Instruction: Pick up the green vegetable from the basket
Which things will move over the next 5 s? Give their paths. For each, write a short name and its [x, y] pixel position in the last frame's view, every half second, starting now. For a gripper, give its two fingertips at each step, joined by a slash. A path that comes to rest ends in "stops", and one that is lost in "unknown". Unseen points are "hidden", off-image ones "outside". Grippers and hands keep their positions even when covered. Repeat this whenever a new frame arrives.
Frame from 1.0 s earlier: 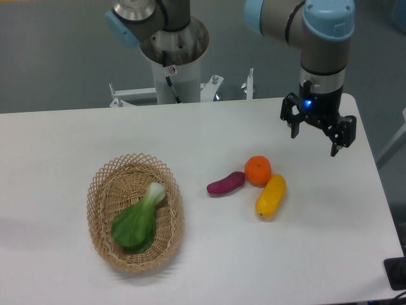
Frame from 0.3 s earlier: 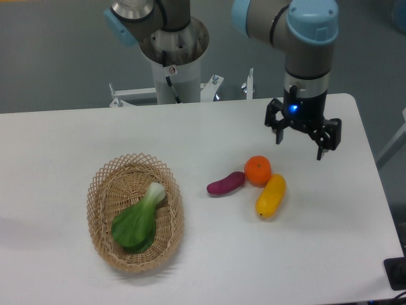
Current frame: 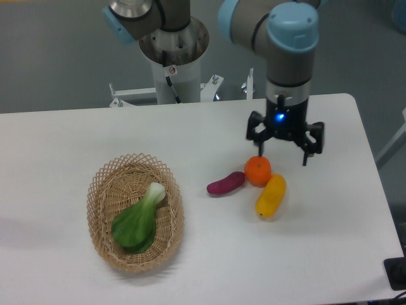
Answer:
green bok choy: [138, 221] [138, 221] [138, 221] [138, 221] [138, 221] [137, 221] [134, 221] [140, 222] [167, 224] [226, 219] [275, 206]
gripper: [304, 161]/[263, 153] [261, 186]/[221, 182] [195, 192]/[160, 182] [163, 199]/[133, 185] [166, 203]/[137, 189] [162, 204]/[134, 189] [155, 203]/[141, 195] [155, 203]/[144, 198] [175, 203]/[162, 198] [242, 196]/[227, 192] [299, 181]/[284, 176]

